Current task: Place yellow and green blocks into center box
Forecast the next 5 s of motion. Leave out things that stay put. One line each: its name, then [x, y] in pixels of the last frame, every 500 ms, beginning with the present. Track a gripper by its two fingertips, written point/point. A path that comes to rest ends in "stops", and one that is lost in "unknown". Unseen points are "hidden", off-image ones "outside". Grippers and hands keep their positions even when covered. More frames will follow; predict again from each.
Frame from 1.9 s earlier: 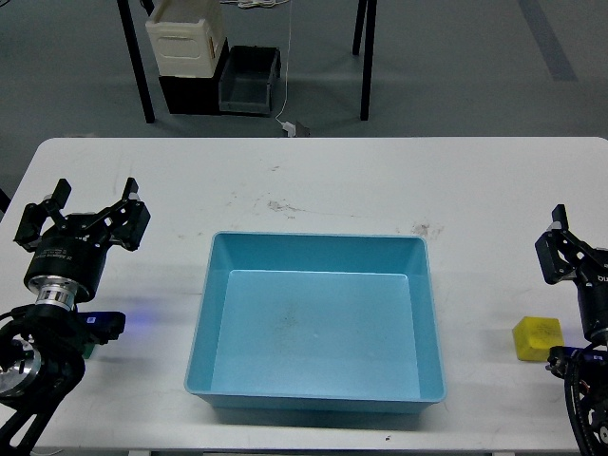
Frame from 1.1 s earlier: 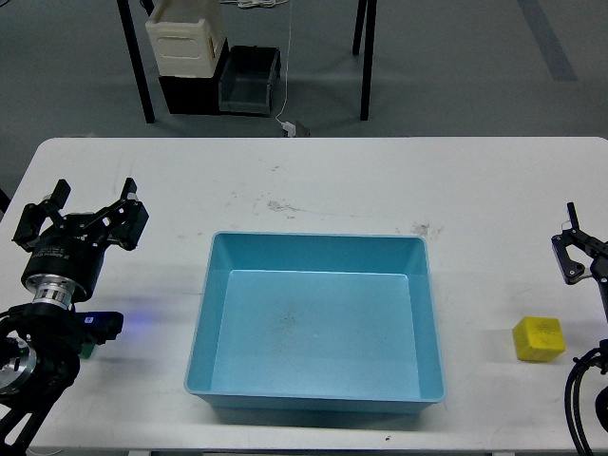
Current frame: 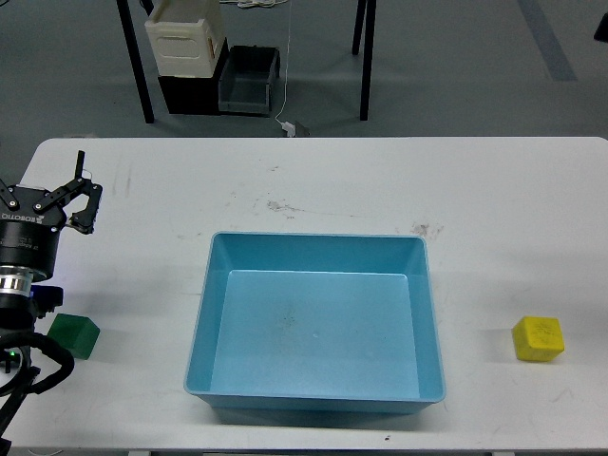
yellow block: [539, 339] [539, 339] [539, 339] [539, 339] [539, 338] [538, 338] [538, 338] [539, 341] [539, 344] [534, 218] [470, 105]
left gripper: [0, 151]/[82, 152] [8, 155]/[88, 160] [16, 159]/[94, 167] [21, 164]/[98, 174] [24, 169]/[99, 178] [24, 174]/[98, 183] [25, 176]/[99, 186] [24, 180]/[98, 189] [24, 182]/[97, 192] [23, 180]/[96, 190] [20, 168]/[95, 179]
right gripper: outside outside [518, 333]/[540, 274] [513, 339]/[533, 284] [518, 358]/[540, 307] [512, 351]/[532, 299] [517, 361]/[535, 308] [517, 356]/[532, 314] [516, 353]/[529, 320] [511, 224]/[530, 194] [445, 115]/[467, 76]

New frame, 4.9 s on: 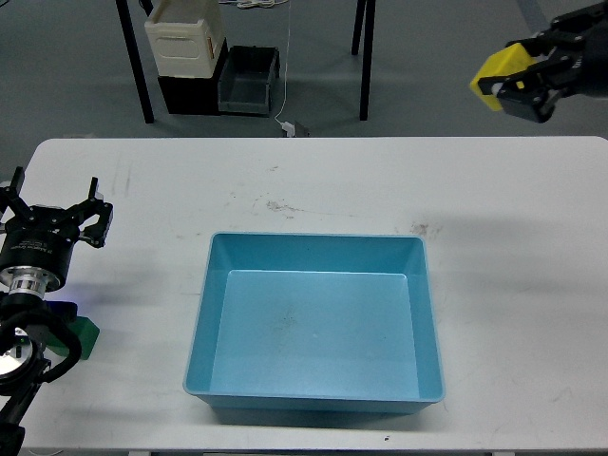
yellow block: [506, 78] [339, 203] [348, 311] [356, 319] stops
left gripper: [20, 168]/[95, 179] [19, 168]/[94, 179] [13, 164]/[89, 175] [3, 159]/[70, 166] outside outside outside [50, 98]/[81, 123] [65, 240]/[100, 283] [21, 295]/[58, 335] [15, 319]/[50, 356]
right gripper: [480, 85]/[507, 48] [320, 225]/[323, 180] [336, 332]/[338, 291] [334, 331]/[342, 294] [271, 193]/[298, 151] [293, 42]/[333, 15] [461, 17]/[505, 12] [555, 39]/[606, 28] outside outside outside

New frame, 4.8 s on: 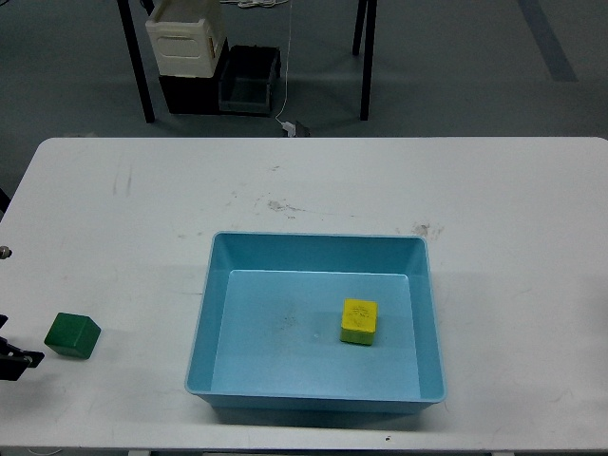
green block: [72, 335] [72, 335] [72, 335] [73, 335] [88, 278] [128, 133] [233, 210] [304, 285] [297, 296] [313, 289] [312, 301]
left gripper: [7, 319]/[43, 357] [29, 319]/[64, 354] [51, 319]/[85, 351] [62, 320]/[88, 346] [73, 265]/[98, 288] [107, 118]/[133, 150] [222, 191]/[238, 229] [302, 264]/[310, 303] [293, 276]/[304, 313] [307, 269]/[322, 305] [303, 272]/[314, 313]

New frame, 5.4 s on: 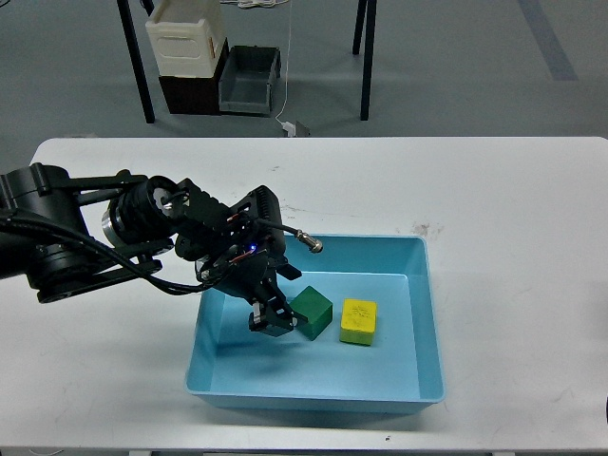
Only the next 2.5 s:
left gripper: [299, 275]/[306, 320] [295, 206]/[303, 222] [290, 111]/[300, 87] [135, 51]/[190, 82] [85, 133]/[155, 156] [66, 183]/[136, 189]
right gripper: outside outside outside [602, 134]/[606, 131] [600, 162]/[606, 161] [590, 184]/[606, 184]

